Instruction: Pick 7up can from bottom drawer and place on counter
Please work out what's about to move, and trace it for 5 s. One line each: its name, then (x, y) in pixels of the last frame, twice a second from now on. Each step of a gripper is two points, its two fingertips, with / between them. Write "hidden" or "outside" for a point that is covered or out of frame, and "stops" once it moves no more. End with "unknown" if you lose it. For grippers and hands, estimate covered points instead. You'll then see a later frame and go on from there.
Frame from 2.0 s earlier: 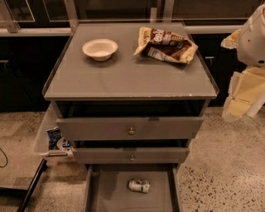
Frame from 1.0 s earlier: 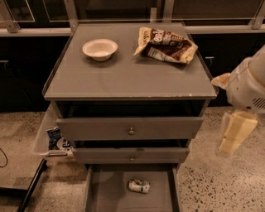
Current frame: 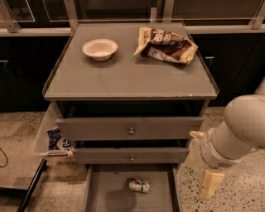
robot gripper: (190, 133)/(204, 199) (194, 137)/(207, 201) (189, 147)/(199, 208) (178, 157)/(184, 210) (172, 164)/(176, 210) (172, 166)/(174, 210) (169, 165)/(169, 210) (165, 165)/(163, 210) (160, 167)/(158, 210) (159, 167)/(156, 209) (157, 167)/(153, 207)

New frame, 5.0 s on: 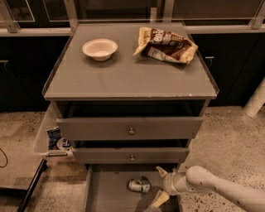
robot gripper: (157, 167)/(153, 207) (156, 168)/(152, 207) (155, 170)/(150, 208) (152, 169)/(146, 206) (149, 168)/(144, 204) (147, 168)/(142, 204) (145, 169)/(140, 204) (142, 173)/(138, 199) (140, 178)/(137, 193) (140, 178)/(138, 194) (144, 179)/(142, 195)

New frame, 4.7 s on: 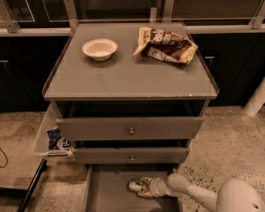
7up can: (139, 186) (144, 187) (149, 185) (154, 179) (157, 174) (157, 171) (158, 160) (163, 145) (171, 132) (169, 133) (158, 123)
robot gripper: (141, 178)/(138, 194) (145, 179)/(143, 196) (150, 176)/(149, 194) (155, 169)/(155, 189) (158, 165)/(158, 185) (157, 161)/(158, 182) (159, 148)/(161, 171) (163, 132)/(167, 157) (171, 118)/(175, 145) (169, 119)/(173, 146) (158, 109)/(163, 135)

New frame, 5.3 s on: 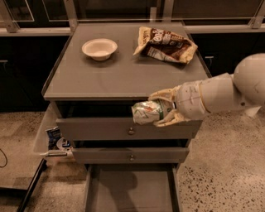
7up can: (149, 111) (146, 94) (143, 76) (141, 64) (140, 65) (140, 62) (139, 59) (141, 57) (142, 59) stops
robot gripper: (149, 98)/(155, 124) (146, 81)/(151, 106) (144, 64)/(147, 88) (142, 52)/(145, 76) (142, 53)/(145, 77) (142, 51)/(142, 74) (143, 49)/(140, 70) (146, 48)/(141, 68) (147, 50)/(142, 69) stops

